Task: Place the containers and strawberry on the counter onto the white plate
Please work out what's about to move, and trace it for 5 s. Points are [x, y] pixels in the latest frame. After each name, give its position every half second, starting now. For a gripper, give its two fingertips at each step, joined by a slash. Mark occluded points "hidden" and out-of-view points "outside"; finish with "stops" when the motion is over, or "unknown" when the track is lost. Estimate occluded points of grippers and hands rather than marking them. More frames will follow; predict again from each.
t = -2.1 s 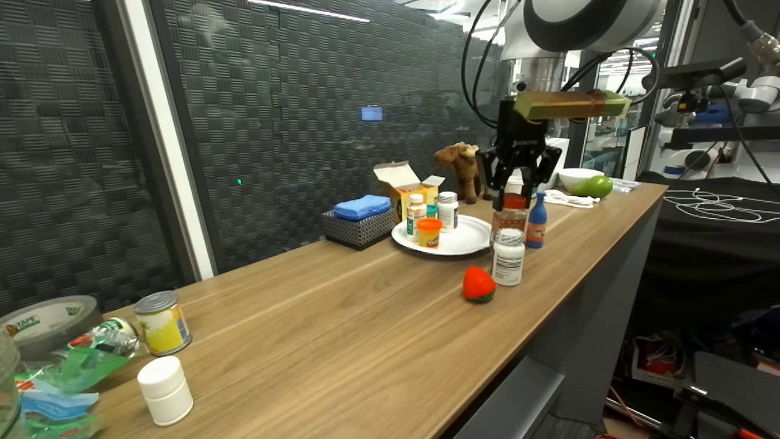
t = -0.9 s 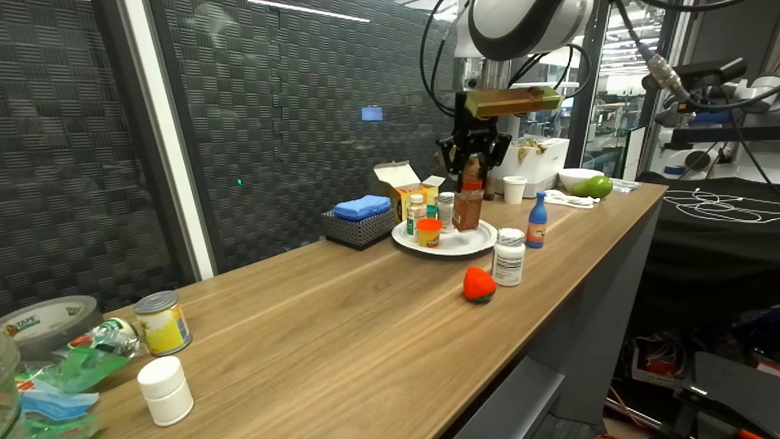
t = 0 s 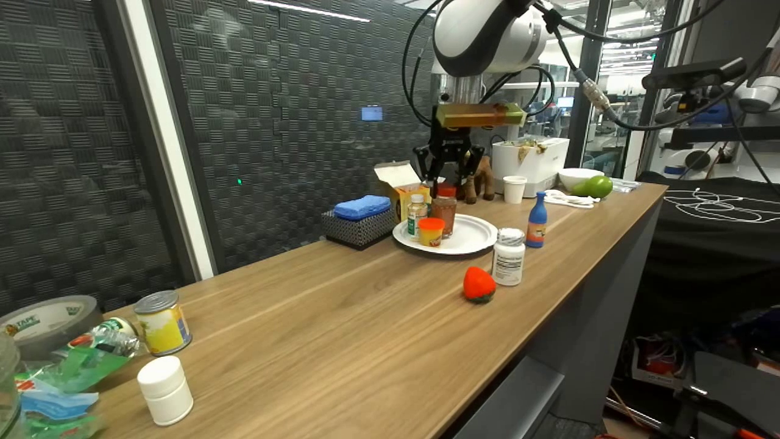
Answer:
white pill bottle: [508, 257] [508, 257] [508, 257] [508, 257] [508, 257] [508, 257] [506, 257] [502, 253] [491, 227] [478, 209] [471, 216]
gripper: [455, 196]/[435, 198] [455, 192]/[426, 195] [464, 155]/[424, 159] [514, 170]/[472, 174] [534, 208]/[491, 214] [541, 231]/[495, 237] [527, 244]/[490, 247] [516, 243]/[491, 246] [503, 212]/[478, 212] [492, 199]/[468, 199] [482, 205]/[460, 205]

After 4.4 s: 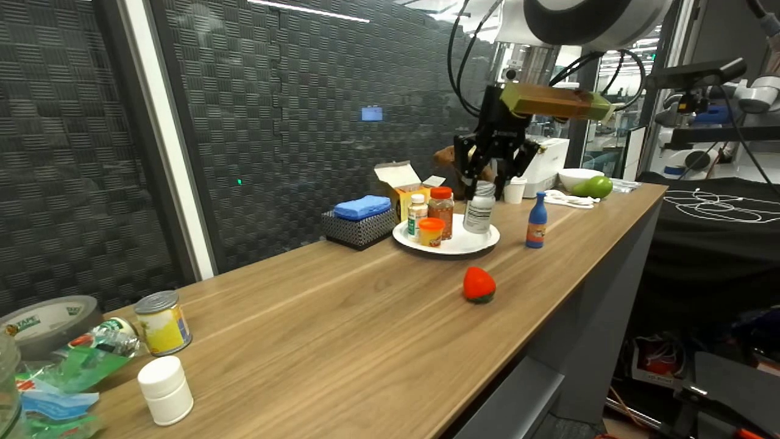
white pill bottle: [479, 207] [472, 214] [466, 221] [460, 227] stops
gripper: [493, 199]/[469, 199] [483, 202]/[461, 203] [480, 218]/[458, 219] [470, 220]/[448, 221] [472, 217]/[439, 220] [492, 175]/[453, 182] [544, 150]/[504, 155] [567, 170]/[526, 173] [566, 188]/[527, 193] [554, 194]/[530, 197] [546, 197]/[538, 198]

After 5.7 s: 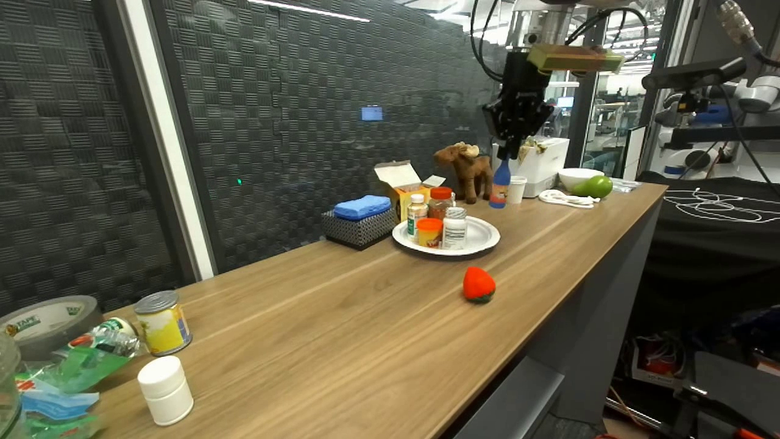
small blue bottle: [500, 183] [484, 189] [473, 202] [472, 205] stops
gripper: [511, 159]/[503, 160] [495, 166]/[488, 167] [483, 175]/[475, 175] [480, 183]/[472, 183] [481, 189]/[474, 189] [481, 190]/[472, 190] [488, 183]/[459, 184] [491, 159]/[453, 160] [511, 201]/[469, 206] [501, 251]/[458, 263] [505, 265]/[462, 281]

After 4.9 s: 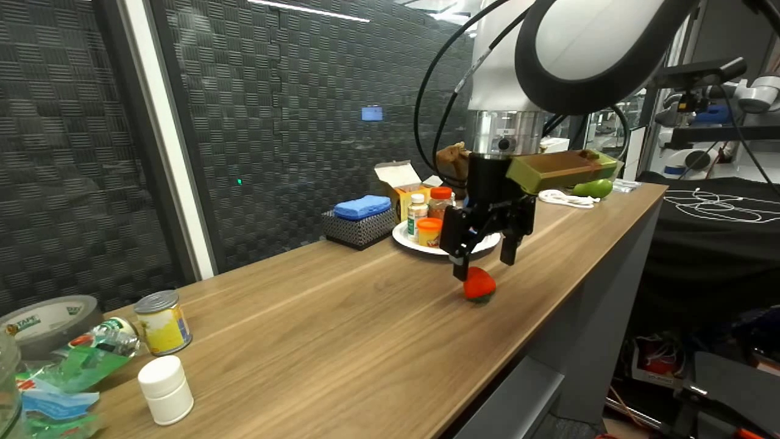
red toy strawberry: [479, 285] [479, 285] [479, 285] [469, 258] [483, 211] [494, 199] [495, 206] [492, 209] [474, 220] [470, 229] [474, 229]
gripper: [504, 263]/[461, 278] [506, 275]/[464, 292] [491, 288]/[464, 299] [478, 272]/[456, 280] [488, 207]/[467, 214] [507, 201]/[486, 207] [512, 214]/[491, 220] [500, 213]/[480, 218] [497, 209]/[466, 215] [498, 194]/[459, 199] [503, 157]/[463, 163]

